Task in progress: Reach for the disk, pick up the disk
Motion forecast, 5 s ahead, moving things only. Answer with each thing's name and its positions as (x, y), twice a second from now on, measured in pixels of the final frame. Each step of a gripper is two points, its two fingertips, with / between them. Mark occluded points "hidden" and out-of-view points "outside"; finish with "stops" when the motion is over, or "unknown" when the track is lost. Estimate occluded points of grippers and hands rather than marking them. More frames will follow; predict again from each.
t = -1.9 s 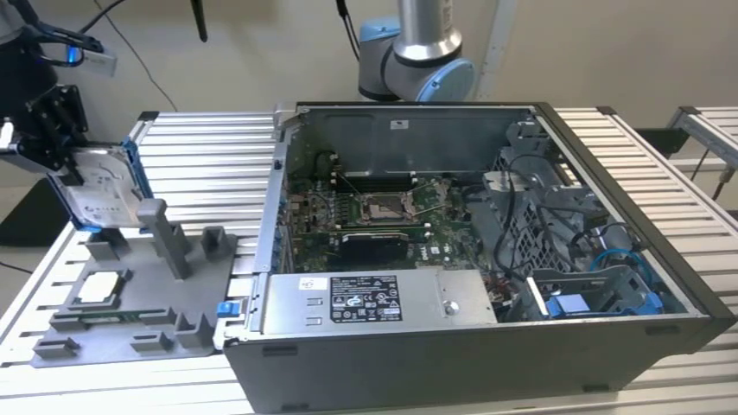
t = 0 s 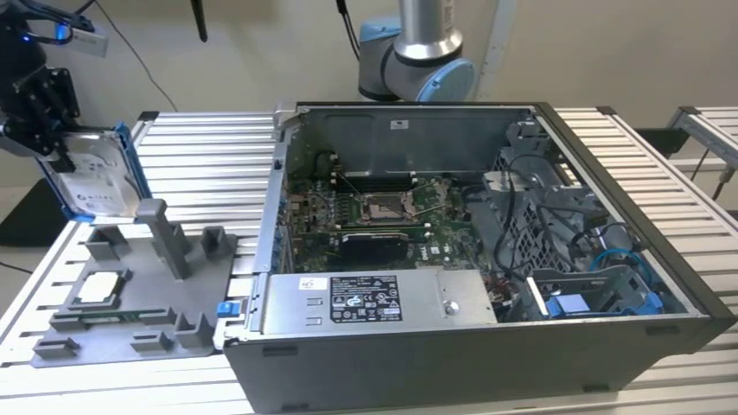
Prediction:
hard disk in blue caddy: (93, 173) (91, 169) (86, 162) (81, 152) (75, 141) (69, 131) (66, 120) (63, 109) (61, 98) (53, 81) (46, 66)
gripper: (81, 174)/(81, 174) (79, 170)/(79, 170) (76, 165)/(76, 165) (70, 156)/(70, 156) (60, 143)/(60, 143) (54, 134)/(54, 134) (54, 128)/(54, 128) (55, 121)/(55, 121) (45, 105)/(45, 105) (34, 87)/(34, 87) (26, 72)/(26, 72)

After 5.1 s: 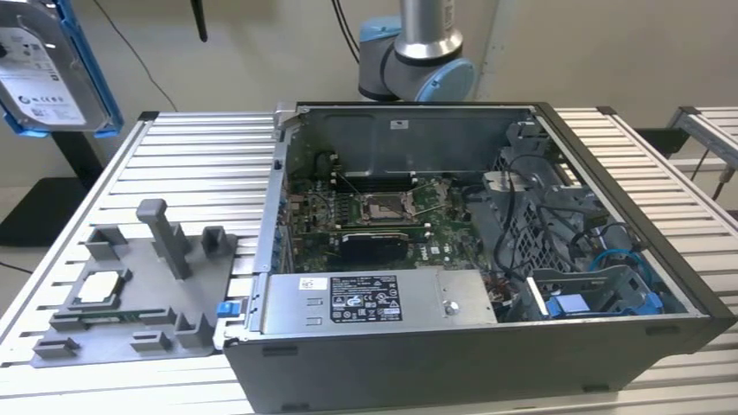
hard disk in blue caddy: (45, 63) (41, 52) (40, 45) (46, 45) (51, 44) (57, 44) (64, 44) (80, 43) (94, 43) (108, 42) (122, 42)
gripper: (25, 71)/(25, 71) (23, 63)/(23, 63) (16, 51)/(16, 51) (16, 51)/(16, 51) (18, 51)/(18, 51) (31, 51)/(31, 51) (48, 51)/(48, 51) (65, 51)/(65, 51) (82, 51)/(82, 51) (99, 51)/(99, 51) (114, 50)/(114, 50)

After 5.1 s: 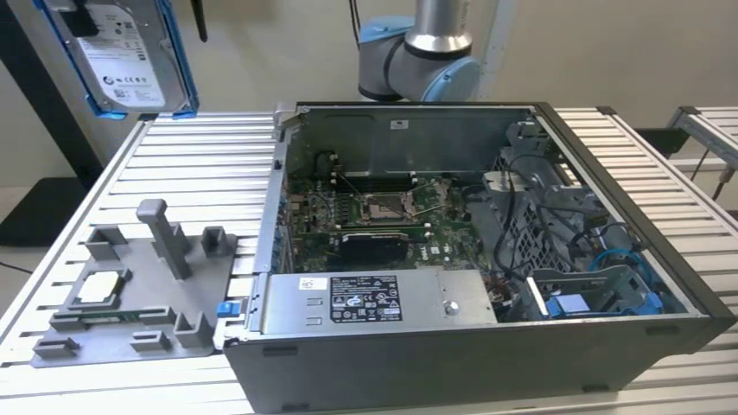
hard disk in blue caddy: (125, 41) (139, 41) (154, 41) (169, 41) (182, 41) (195, 41) (208, 41) (221, 40) (233, 40) (243, 40) (254, 40)
gripper: (117, 50)/(117, 50) (132, 50)/(132, 50) (148, 50)/(148, 50) (162, 50)/(162, 50) (177, 50)/(177, 50) (192, 50)/(192, 50) (206, 50)/(206, 50) (219, 50)/(219, 50) (232, 50)/(232, 50) (244, 50)/(244, 50) (254, 50)/(254, 50)

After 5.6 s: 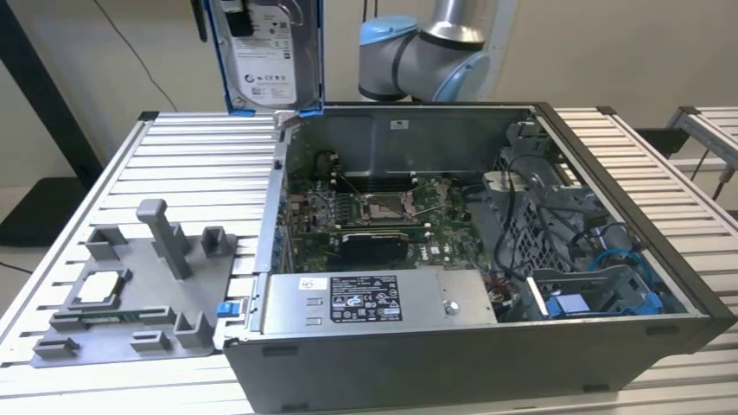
hard disk in blue caddy: (266, 39) (275, 39) (284, 39) (292, 39) (302, 39) (313, 38) (323, 38) (331, 38) (339, 38) (344, 38) (346, 38)
gripper: (266, 50)/(266, 50) (275, 49)/(275, 49) (283, 49)/(283, 49) (291, 49)/(291, 49) (300, 49)/(300, 49) (311, 49)/(311, 49) (320, 49)/(320, 49) (329, 49)/(329, 49) (336, 49)/(336, 49) stops

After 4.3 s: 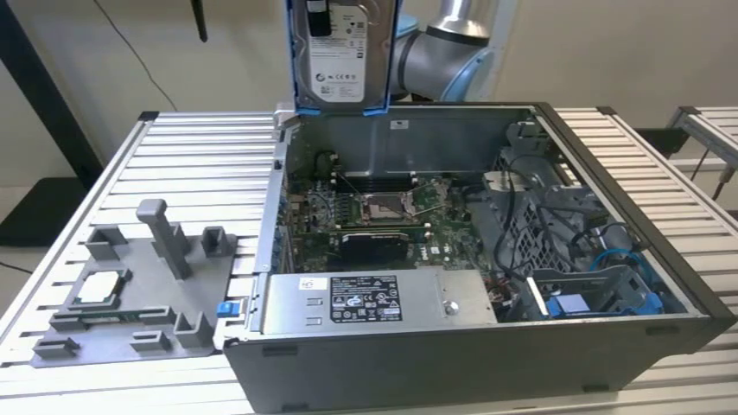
hard disk in blue caddy: (344, 38) (345, 38) (346, 38) (348, 38) (356, 38) (369, 39) (382, 39) (395, 40) (406, 40) stops
gripper: (339, 49)/(339, 49) (341, 49)/(341, 49) (341, 49)/(341, 49) (341, 49)/(341, 49) (348, 50)/(348, 50) (367, 51)/(367, 51) (385, 51)/(385, 51) (396, 51)/(396, 51) stops

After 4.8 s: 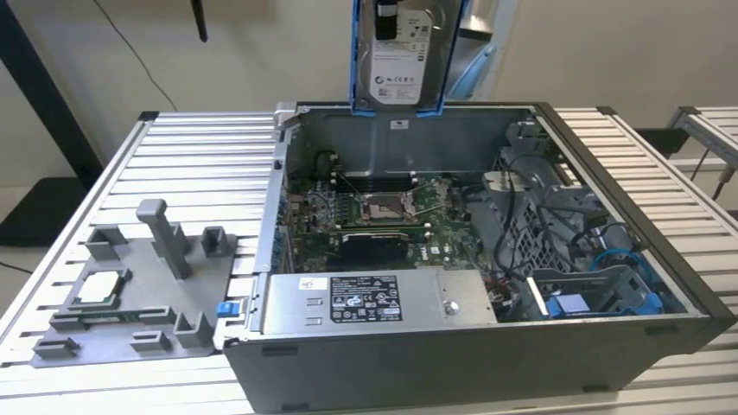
hard disk in blue caddy: (406, 41) (408, 44) (410, 48) (412, 51) (415, 56) (418, 61) (421, 66) (425, 71) (430, 76) (432, 79) (435, 83)
gripper: (399, 52)/(399, 52) (400, 55)/(400, 55) (401, 59)/(401, 59) (403, 63)/(403, 63) (405, 68)/(405, 68) (409, 75)/(409, 75) (413, 81)/(413, 81) (416, 86)/(416, 86) (420, 90)/(420, 90) (422, 94)/(422, 94) (424, 98)/(424, 98)

